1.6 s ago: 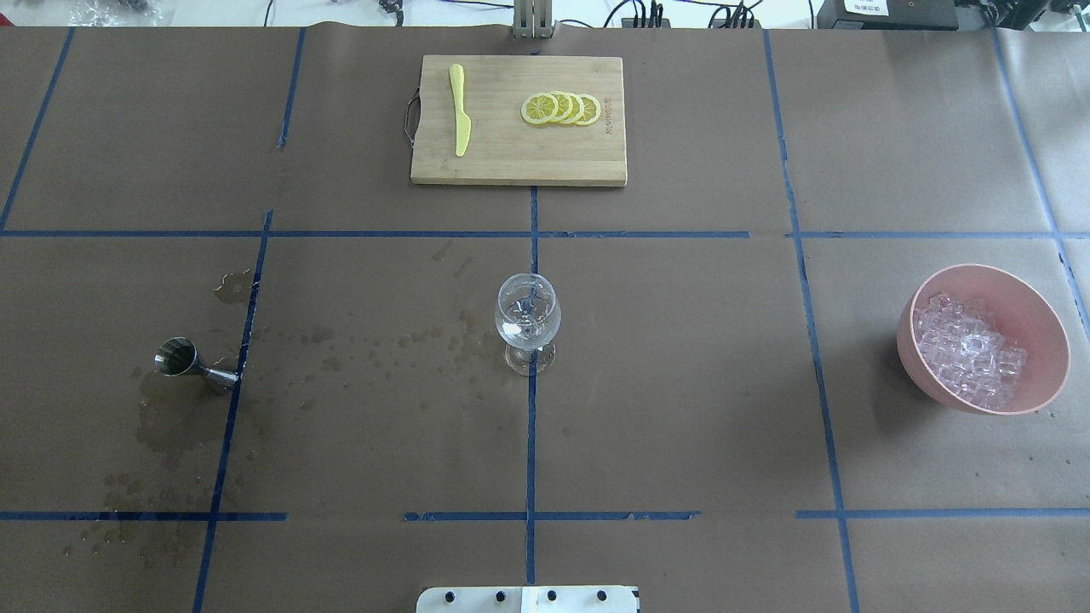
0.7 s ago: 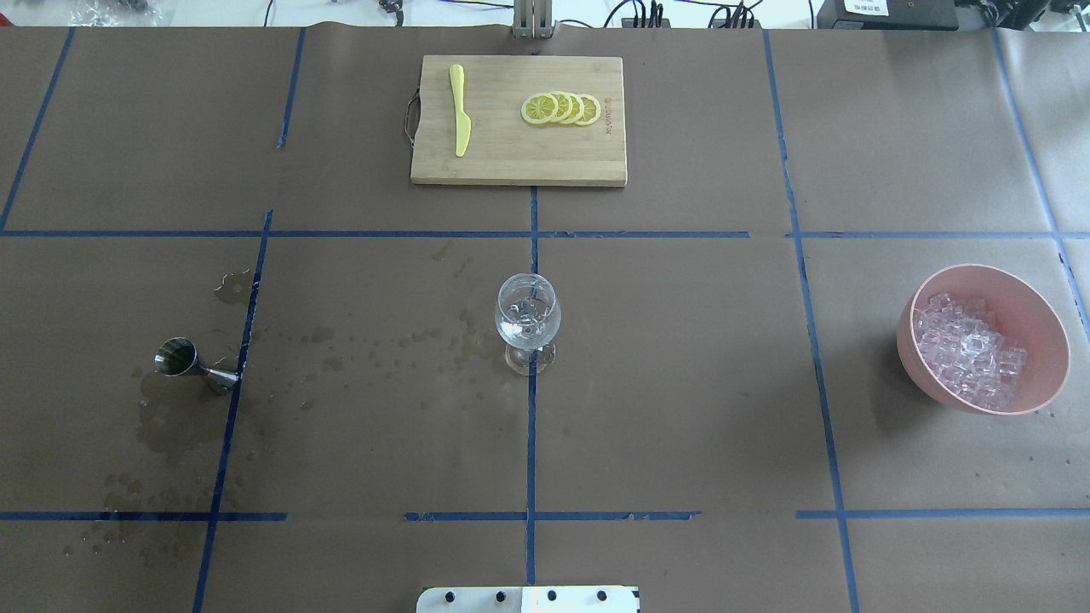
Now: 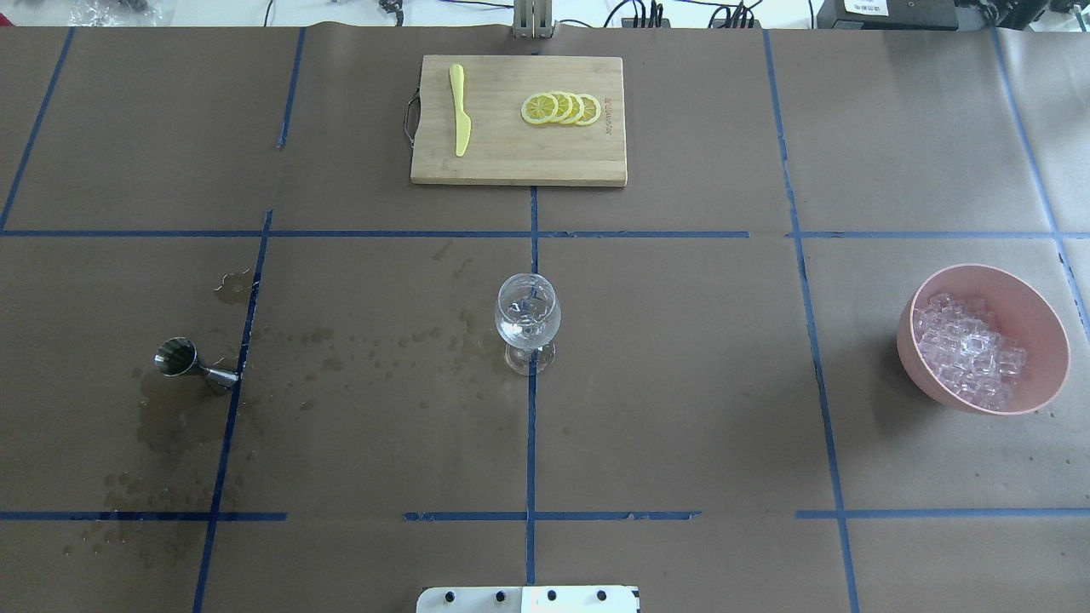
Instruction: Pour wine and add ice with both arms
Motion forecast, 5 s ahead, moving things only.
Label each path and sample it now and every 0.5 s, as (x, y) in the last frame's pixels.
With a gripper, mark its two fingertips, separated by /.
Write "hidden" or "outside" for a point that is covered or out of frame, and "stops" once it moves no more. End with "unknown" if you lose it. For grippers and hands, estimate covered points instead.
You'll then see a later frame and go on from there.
robot's left gripper: outside outside outside outside/(56, 216) (104, 255)/(163, 282) (137, 310)/(200, 334) (153, 341)/(216, 364) (179, 354)/(240, 376) (190, 357)/(234, 371) (199, 356)/(229, 365) (198, 355)/(229, 364)

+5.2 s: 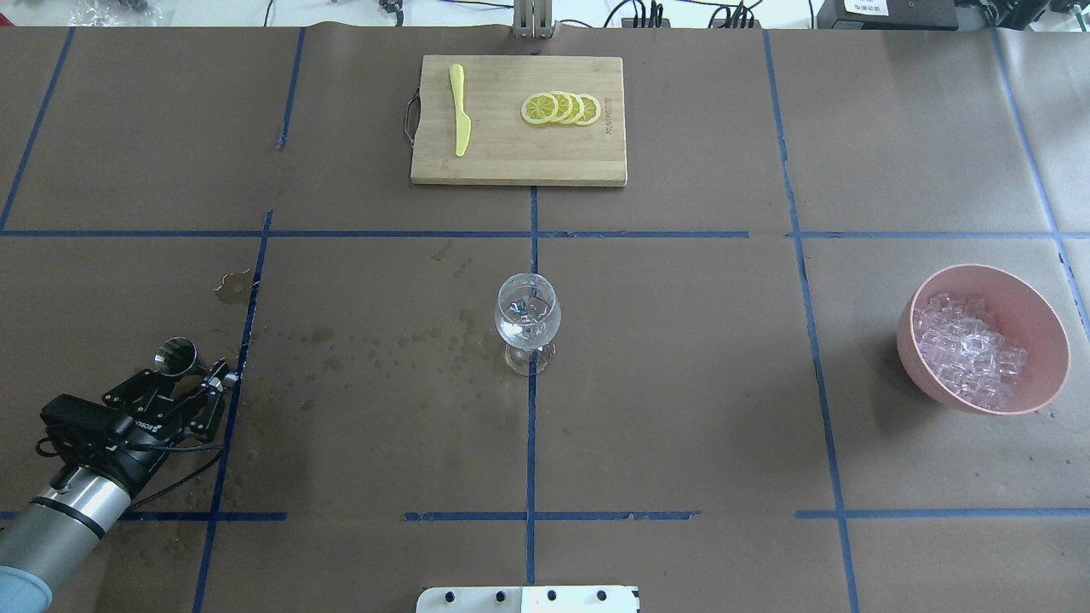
steel jigger: (196, 363) (196, 363) (196, 363) (195, 362) (194, 360) (192, 356) (207, 346) (261, 332) (336, 319) (387, 311) (425, 302)
robot's left gripper: (197, 353)/(228, 363) (196, 352)/(224, 360) (196, 352)/(223, 360) (198, 352)/(222, 359) (203, 354)/(220, 358) (205, 350)/(218, 354) (216, 338)/(230, 344) (285, 317)/(300, 325) (354, 304)/(370, 313) (408, 294)/(424, 304) (452, 286)/(466, 297)

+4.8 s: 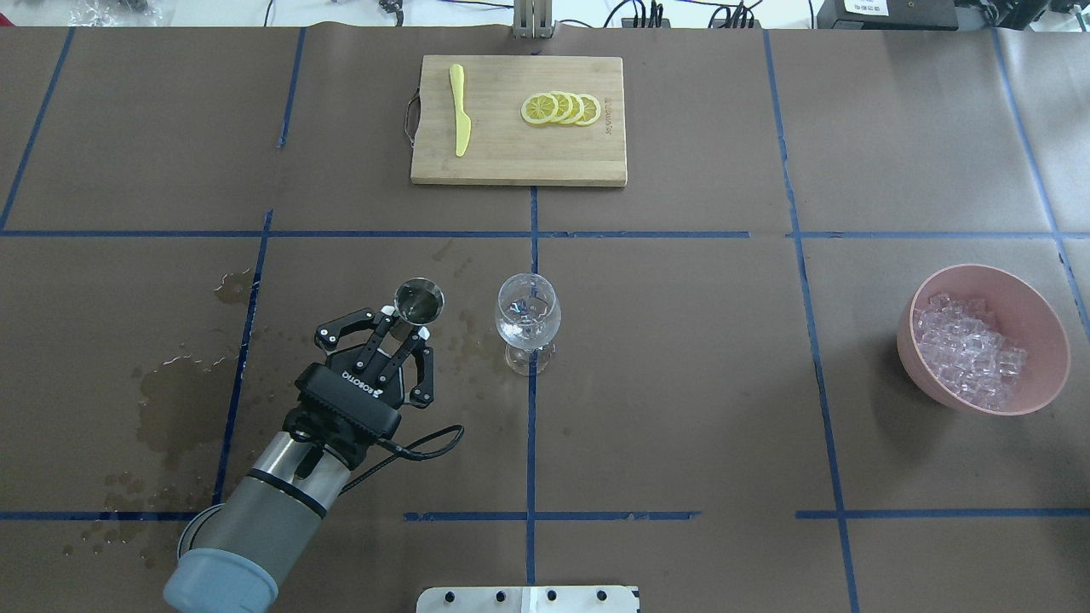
steel jigger: (417, 306) (435, 295) (453, 283) (472, 271) (463, 263) (455, 257) (456, 254) (458, 254) (469, 254) (463, 242) (451, 227)
robot's left gripper: (441, 290)/(456, 301) (453, 270)/(467, 282) (461, 257)/(474, 269) (466, 249)/(476, 262) (458, 240)/(466, 253) (451, 231)/(458, 243) (456, 226)/(460, 239) (459, 226)/(460, 238) (470, 228)/(470, 240) (472, 216)/(474, 228) (456, 196)/(461, 211)

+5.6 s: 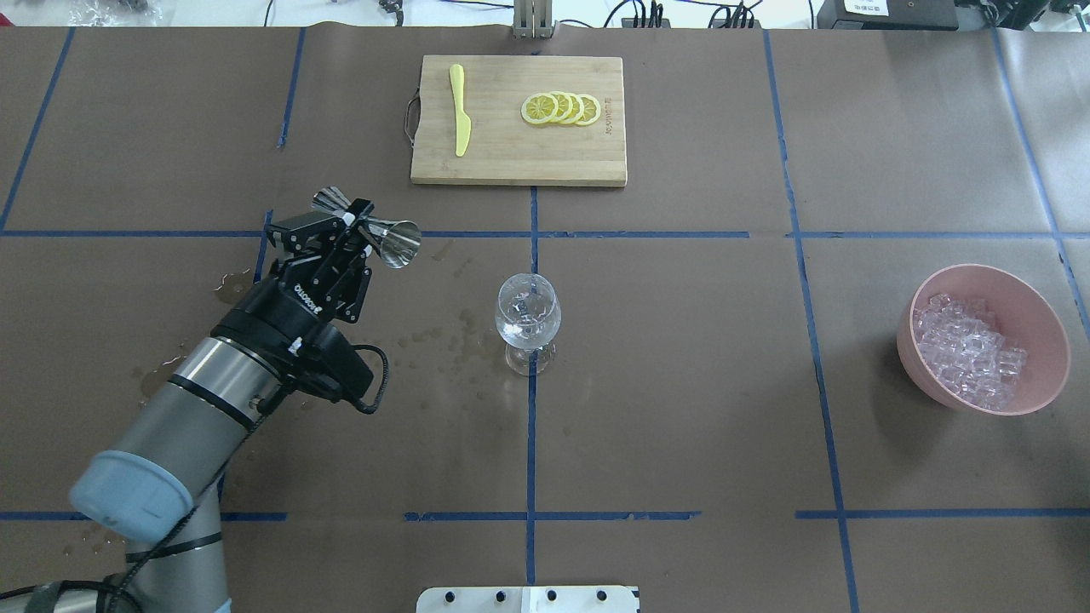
steel jigger: (370, 228) (244, 250) (161, 272) (138, 293) (152, 317) (166, 342) (177, 363) (184, 370) (191, 377) stops
robot's left gripper: (367, 199)/(375, 213) (250, 224)/(261, 240) (176, 258)/(189, 272) (153, 282)/(164, 289) (158, 300)/(170, 306) (183, 333)/(195, 338) (193, 355)/(205, 360) (203, 364)/(215, 370) (208, 369)/(220, 375) (205, 368)/(235, 383) (185, 356)/(238, 384)

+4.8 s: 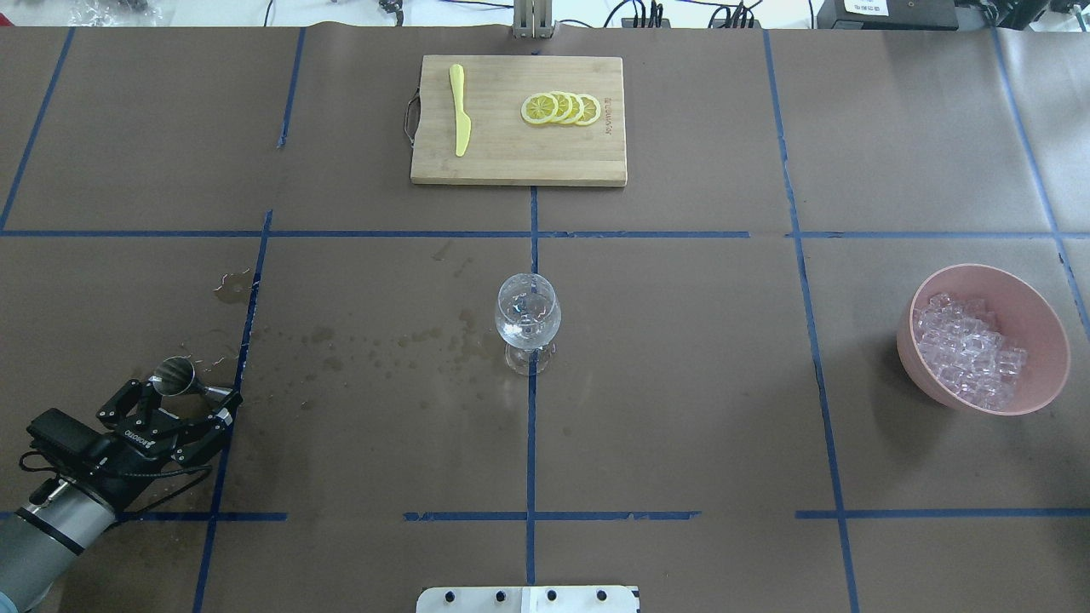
robot's left gripper: (192, 364)/(240, 389) (175, 346)/(230, 375) (157, 321)/(215, 352) (121, 243)/(183, 281) (52, 132)/(117, 181) outside outside outside outside outside outside
robot's right gripper: outside outside outside outside outside outside outside outside outside outside (1027, 269)/outside

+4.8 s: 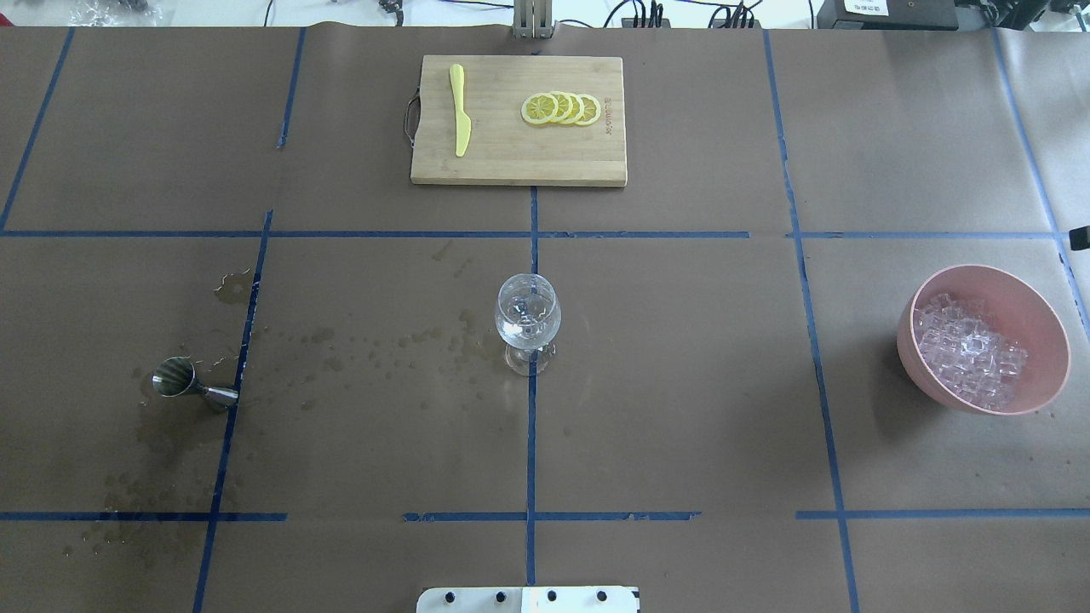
clear ice cube: (966, 344) (966, 344) (966, 344) (966, 344) (966, 344) (962, 337) (940, 298) (849, 229) (703, 245) (567, 271) (526, 294)
robot's right gripper: (1071, 243)/outside (990, 297)/(1055, 289) (965, 327)/(1025, 318) (956, 338)/(998, 331) (955, 343)/(987, 338) (958, 341)/(976, 337) (942, 296)/(961, 293) (841, 219)/(864, 217) (690, 236)/(715, 236) (539, 261)/(564, 262) (494, 284)/(519, 285)

